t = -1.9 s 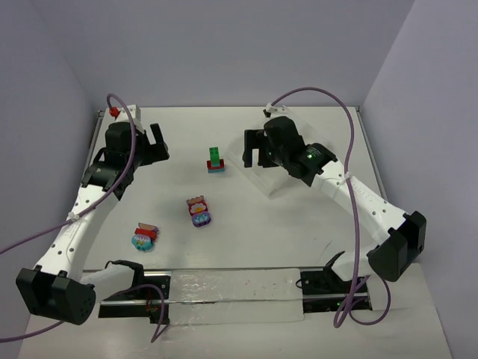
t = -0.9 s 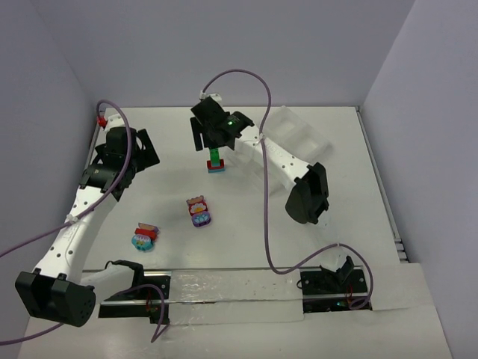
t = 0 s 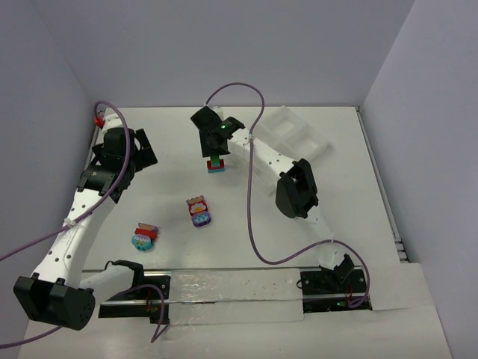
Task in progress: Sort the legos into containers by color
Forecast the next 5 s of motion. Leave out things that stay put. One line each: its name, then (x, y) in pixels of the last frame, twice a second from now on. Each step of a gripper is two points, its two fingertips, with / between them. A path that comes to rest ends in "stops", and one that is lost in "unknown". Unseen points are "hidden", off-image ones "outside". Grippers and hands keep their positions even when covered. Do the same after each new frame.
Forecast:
green lego brick: (214, 153) (214, 154) (217, 149) (216, 159) (212, 160) (209, 160) (208, 159) (212, 157) (233, 146) (267, 130) (284, 123)
green and teal lego pair: (215, 161) (214, 162) (212, 155) (209, 167) (204, 167) (201, 167) (200, 166) (199, 166) (196, 165) (196, 159) (201, 155)
small teal lego brick: hidden hidden (209, 159) (204, 174) (199, 175) (196, 175) (195, 174) (195, 174) (193, 175) (194, 169) (199, 163)
red lego brick: (216, 165) (214, 165) (208, 162) (202, 178) (197, 180) (193, 179) (192, 179) (192, 180) (191, 181) (192, 175) (198, 168)
long teal lego brick: (216, 168) (214, 170) (205, 166) (199, 183) (193, 185) (189, 185) (188, 184) (189, 186) (187, 187) (190, 181) (196, 175)
robot's left gripper: (121, 163)/(148, 153) (122, 164)/(149, 155) (160, 162)/(184, 165) (183, 166)/(202, 175) (190, 164)/(207, 173) (191, 160)/(206, 168) (193, 160)/(206, 167) (197, 162)/(204, 166) (192, 164)/(200, 167) (191, 159)/(199, 161) (196, 151)/(204, 152)
robot's right gripper: (210, 154)/(222, 153) (210, 154)/(218, 152) (217, 144)/(225, 144) (211, 159)/(217, 160) (207, 160)/(212, 161) (205, 159)/(209, 160) (204, 158)/(208, 160) (203, 158)/(208, 159) (212, 154)/(217, 156) (271, 129)/(280, 132) (281, 120)/(289, 124)

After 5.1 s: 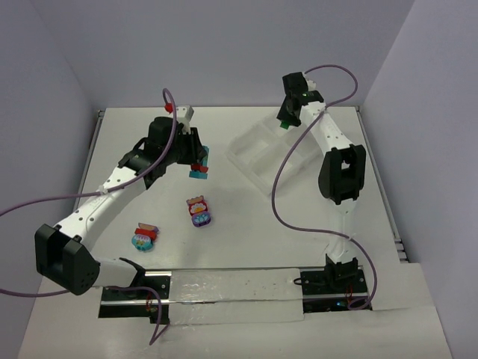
green lego brick: (285, 123) (284, 118) (278, 128) (277, 130) hidden hidden hidden (277, 130) stops
green and teal lego pair: (202, 154) (204, 150) (203, 149) (206, 148) (211, 144) hidden hidden hidden (192, 149) stops
small teal lego brick: (201, 162) (202, 159) (202, 158) (205, 157) (211, 153) hidden hidden hidden hidden hidden hidden
red lego brick: (199, 168) (201, 165) (200, 163) (203, 163) (209, 159) hidden hidden hidden (200, 159) hidden hidden
long teal lego brick: (198, 174) (199, 171) (199, 171) (202, 170) (208, 167) (208, 168) (208, 170) (208, 171) hidden hidden hidden
robot's left gripper: (198, 152)/(206, 152) (199, 148)/(207, 148) (198, 147)/(206, 147) (204, 147)/(211, 149) (206, 143)/(213, 142) (197, 144)/(204, 139) (191, 151)/(198, 146) (189, 153)/(196, 147) stops
robot's right gripper: (283, 121)/(291, 124) (281, 115)/(290, 119) (274, 110)/(290, 117) (254, 119)/(272, 124) (235, 163)/(251, 163) (222, 166)/(239, 163) (204, 168)/(225, 157) (198, 172)/(218, 159) (196, 170)/(211, 161) (197, 169)/(207, 163) (197, 169)/(207, 163)

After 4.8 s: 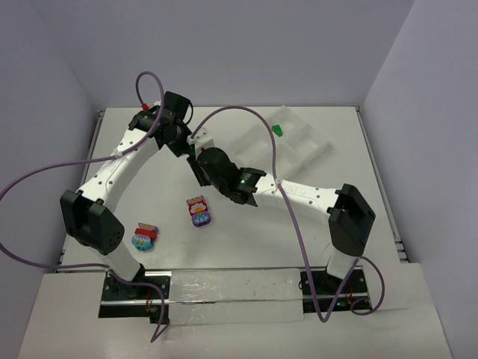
green and teal lego pair: (190, 150) (190, 152) (188, 151) (196, 177) (199, 177) stops
small teal lego brick: hidden (196, 159) (215, 171) (228, 172) (229, 167) (229, 163) (225, 164) stops
red lego brick: hidden (200, 163) hidden (232, 174) (233, 169) (233, 165) (230, 166) stops
robot's left gripper: (187, 151)/(194, 145) (186, 153)/(193, 148) (184, 153)/(190, 147) (192, 177)/(198, 173) (187, 172)/(204, 162) (199, 151)/(207, 141) (219, 161)/(220, 149) (222, 163)/(223, 150) (221, 167)/(224, 155) (221, 167)/(225, 155) (225, 164)/(227, 158)
robot's right gripper: (197, 169)/(207, 163) (200, 171)/(209, 166) (220, 180)/(229, 176) (233, 180)/(242, 177) (235, 179)/(244, 176) (234, 170)/(243, 167) (230, 172)/(239, 169) stops

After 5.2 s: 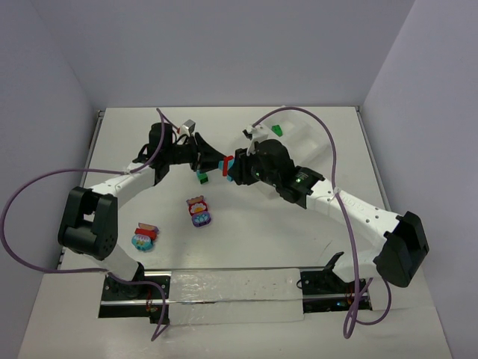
small teal lego brick: (222, 165) (210, 163) (182, 155) (169, 162) (178, 152) (207, 132) (228, 119) (233, 124) (238, 128) (243, 134) (247, 141)
red lego brick: (227, 165) (234, 162) (236, 165) (235, 177) (231, 193) (244, 188) (246, 193) (250, 196) (254, 200) (257, 202) (257, 203)
long teal lego brick: (232, 171) (238, 168) (240, 171) (239, 181) (237, 197) (249, 192) (251, 197) (254, 200) (258, 204) (261, 206) (261, 207)
robot's left gripper: (225, 164)/(227, 158) (210, 163)/(212, 156) (175, 155)/(181, 150) (163, 163)/(170, 159) (174, 146)/(181, 143) (215, 117)/(223, 115) (224, 117)/(232, 114) (226, 122)/(234, 120) (230, 123)/(237, 121) (241, 133)/(247, 131) (244, 138)/(252, 135)
robot's right gripper: (230, 171)/(238, 168) (235, 168)/(244, 165) (238, 170)/(248, 167) (235, 182)/(244, 179) (232, 197)/(240, 194) (271, 164)/(281, 165) (244, 201)/(253, 199) (239, 209)/(248, 207) (242, 209)/(251, 207) (258, 204)/(268, 205) (260, 207)/(269, 207)

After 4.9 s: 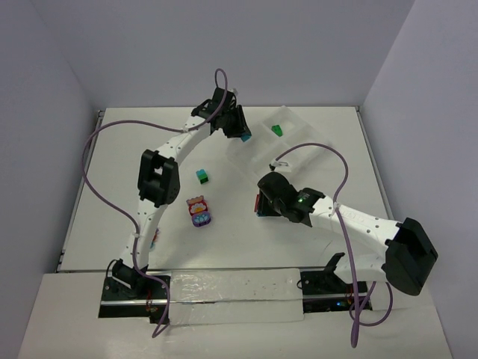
small teal lego brick: (246, 137) (249, 150) hidden (249, 150) stops
red lego brick: (258, 203) (256, 199) (243, 156) (243, 136) (244, 139) (235, 145) (220, 150) (217, 150) (214, 153) stops
long teal lego brick: (261, 208) (260, 204) (247, 162) (247, 142) (249, 143) (241, 147) (227, 151) (225, 150) (222, 153) stops
robot's left gripper: (244, 136)/(250, 134) (239, 138)/(254, 134) (203, 102)/(220, 99) (170, 157)/(187, 151) (172, 157)/(188, 148) (191, 146)/(203, 137) (203, 141)/(207, 134) (205, 145)/(208, 139) (208, 148)/(208, 143) (213, 152)/(213, 148) (216, 152)/(215, 149)
robot's right gripper: (259, 207)/(268, 207) (258, 205)/(268, 205) (246, 168)/(256, 168) (242, 133)/(252, 134) (250, 140)/(259, 141) (239, 147)/(248, 147) (225, 151)/(232, 152) (223, 151)/(228, 151) (220, 154)/(224, 155) (218, 155)/(222, 156) (217, 155)/(221, 157)

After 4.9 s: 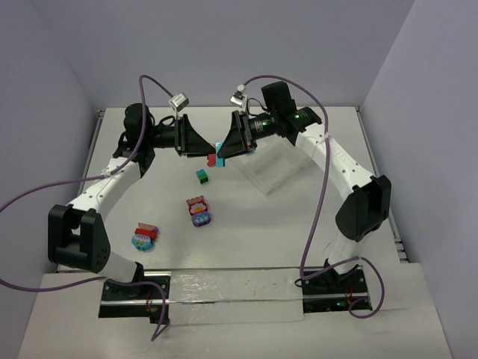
red lego brick: (211, 155) (212, 160) (203, 155) (199, 149) (197, 151) (195, 148) (198, 141) (201, 136) (200, 134) (200, 133) (206, 133)
long teal lego brick: (220, 155) (220, 160) (236, 160) (262, 143) (258, 136) (256, 141) (257, 145) stops
robot's left gripper: (216, 152)/(215, 149) (215, 156)/(215, 154) (204, 151)/(204, 149) (197, 145)/(200, 141) (195, 149)/(198, 145) (193, 146)/(197, 142) (196, 138)/(199, 133) (201, 131)/(203, 127) (202, 129)/(203, 125) (201, 129)/(202, 125) (198, 136)/(203, 125)
robot's right gripper: (217, 156)/(221, 157) (219, 159)/(222, 161) (233, 161)/(238, 163) (261, 142)/(269, 146) (254, 131)/(262, 135) (245, 125)/(261, 131) (229, 118)/(242, 121) (203, 140)/(212, 141) (198, 140)/(203, 142) stops

